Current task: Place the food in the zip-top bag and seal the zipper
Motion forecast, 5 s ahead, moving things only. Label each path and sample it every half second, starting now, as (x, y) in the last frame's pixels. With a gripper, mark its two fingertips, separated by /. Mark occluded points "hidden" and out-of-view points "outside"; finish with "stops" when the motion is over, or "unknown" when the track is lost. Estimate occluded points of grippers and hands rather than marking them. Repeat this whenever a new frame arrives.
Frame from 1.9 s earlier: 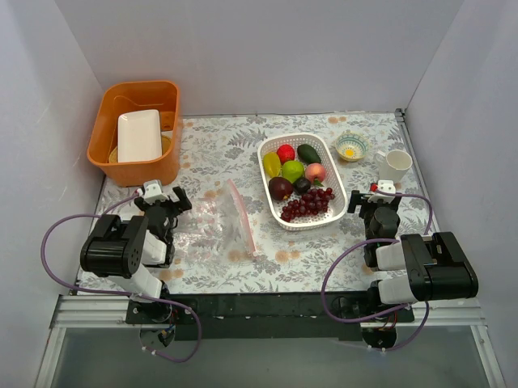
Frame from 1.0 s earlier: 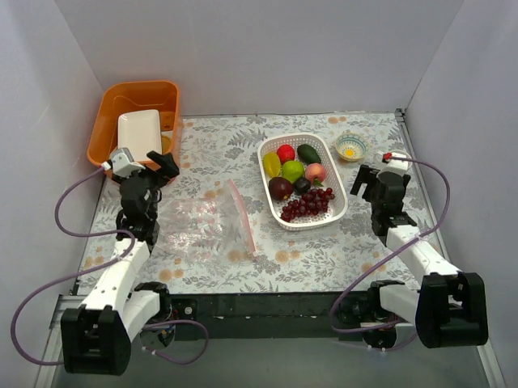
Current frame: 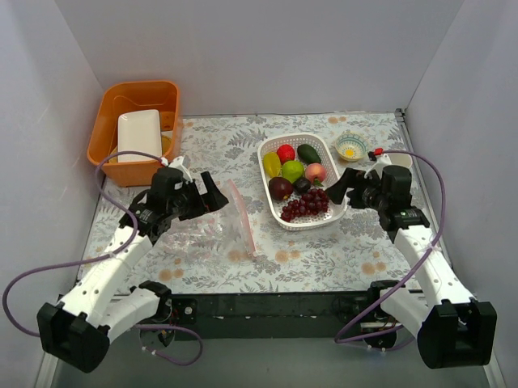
robot's left gripper: (201, 208)/(226, 199) (215, 204)/(243, 195) (218, 217)/(247, 209) (228, 216)/(240, 212) (233, 209)/(234, 209) (231, 209)/(233, 209) (235, 208)/(236, 208) (209, 202)/(210, 201) (224, 209)/(236, 206) (222, 217)/(242, 210) (219, 220)/(237, 214)
robot's right gripper: (325, 190)/(345, 193) (306, 186)/(324, 184) (307, 191)/(326, 190) (306, 192)/(325, 190) (299, 195)/(313, 194) (264, 205)/(274, 201) (245, 209)/(248, 208) (244, 204)/(244, 204) (236, 203)/(236, 203) stops

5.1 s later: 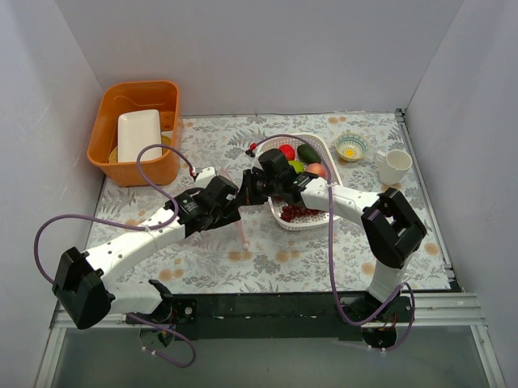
robot's left gripper: (219, 219)/(235, 214) (220, 219)/(231, 215) (225, 217)/(237, 213) (228, 215)/(242, 211) (228, 220)/(238, 216) (229, 218)/(231, 217) (224, 215)/(234, 211) (227, 214)/(234, 212) (225, 215)/(226, 214) (218, 205)/(219, 204) (223, 205)/(225, 204)
robot's right gripper: (233, 204)/(233, 204) (235, 204)/(235, 204) (235, 205)/(235, 205) (235, 205)/(235, 205) (236, 205)/(236, 205) (236, 205)/(236, 205) (236, 207)/(236, 207) (235, 209)/(235, 209) (235, 209)/(235, 209) (242, 201)/(242, 200) (271, 186)/(290, 185)

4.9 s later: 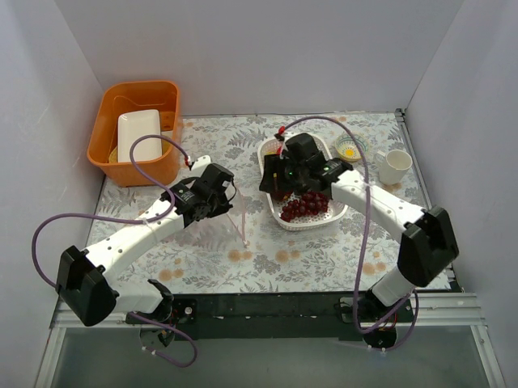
clear zip-top bag: (206, 215) (208, 214) (209, 213) (209, 213) (209, 213) (209, 212) (211, 211) (214, 210) (216, 209) stops
bunch of red grapes: (308, 205) (308, 205) (308, 205) (306, 205) (306, 204) (303, 195) (288, 186) (271, 181) (257, 184) (252, 195) (244, 204)
robot's left gripper: (222, 206)/(224, 205) (229, 204)/(230, 204) (232, 205)/(233, 204) (232, 205)/(234, 204) (230, 205)/(231, 205) (228, 203)/(229, 202) (232, 200)/(233, 200) (238, 201)/(239, 200) (240, 198)/(241, 198) (238, 195)/(239, 195) (237, 191)/(238, 190)
robot's right gripper: (260, 188)/(276, 185) (299, 197)/(318, 204) (313, 197)/(330, 208) (310, 201)/(318, 205) (314, 194)/(314, 194) (308, 185)/(308, 185) (294, 170)/(294, 170) (268, 173)/(268, 173) (257, 173)/(257, 173) (253, 191)/(253, 191) (249, 200)/(249, 200)

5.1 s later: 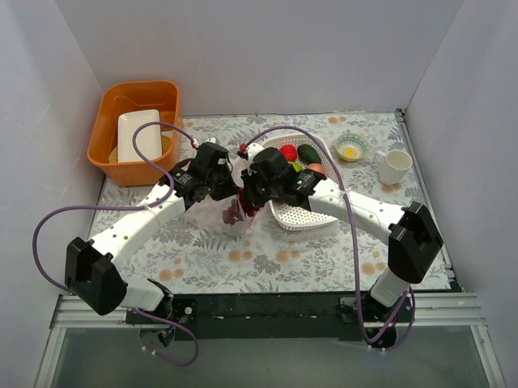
clear zip-top bag: (215, 205) (211, 206) (207, 209) stops
bunch of red grapes: (243, 206) (238, 211) (236, 216) (234, 216) (230, 218) stops
robot's left gripper: (238, 191)/(239, 191) (236, 190)/(237, 189) (232, 193)/(234, 193) (231, 195)/(232, 195) stops
robot's right gripper: (244, 198)/(244, 198) (237, 203)/(246, 197) (253, 190)/(266, 185) (260, 219)/(260, 219) (240, 209)/(242, 208) (239, 203)/(250, 201) (249, 229)/(260, 232) (239, 227)/(249, 231) (244, 222)/(252, 227) (239, 219)/(246, 223) (244, 221)/(252, 226)

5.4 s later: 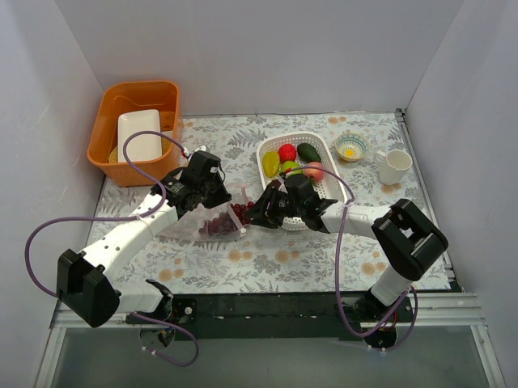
clear zip-top bag: (205, 213) (205, 210) (206, 206) stops
bunch of red grapes: (227, 219) (230, 217) (234, 214) (231, 211) (228, 209) stops
robot's left gripper: (228, 198)/(230, 197) (229, 195)/(230, 195) (230, 189)/(232, 189) (231, 188)/(232, 188) (230, 186)/(231, 185) (226, 184)/(227, 183) stops
robot's right gripper: (245, 215)/(252, 221) (246, 215)/(254, 221) (249, 217)/(258, 222) (245, 220)/(253, 224) (237, 219)/(247, 224) (250, 201)/(261, 203) (242, 218)/(253, 223) (242, 215)/(253, 222) (240, 215)/(250, 222) (244, 204)/(253, 211) (242, 210)/(250, 217)

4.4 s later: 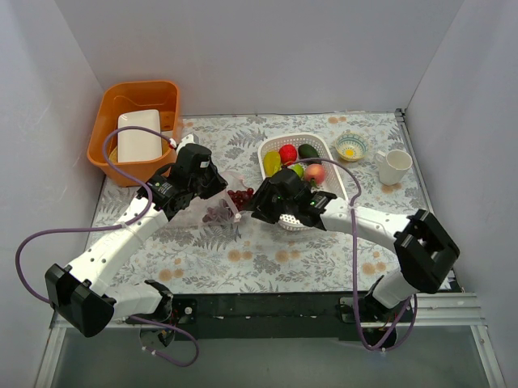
clear zip-top bag: (206, 203) (207, 204) (206, 204) (215, 197) (211, 199) (207, 200) (208, 200) (213, 189) (203, 174) (199, 188) (206, 215)
bunch of red grapes: (230, 205) (231, 206) (228, 208) (233, 188) (219, 202) (210, 214) (212, 214) (217, 206) (197, 200) (189, 213) (200, 232)
robot's left gripper: (225, 183)/(226, 182) (225, 183)/(226, 182) (225, 183)/(226, 182) (221, 176)/(222, 176) (212, 166)/(213, 165) (213, 168)/(214, 167) (216, 170)/(218, 169) (210, 169)/(211, 168) (186, 143)/(187, 143) (195, 157)/(196, 156) (209, 181)/(210, 180)
robot's right gripper: (243, 207)/(252, 214) (242, 210)/(251, 217) (241, 213)/(241, 213) (249, 189)/(249, 189) (249, 167)/(249, 167) (252, 184)/(267, 185) (242, 180)/(254, 183) (242, 176)/(242, 176) (227, 140)/(227, 140) (229, 174)/(229, 174) (246, 204)/(246, 204)

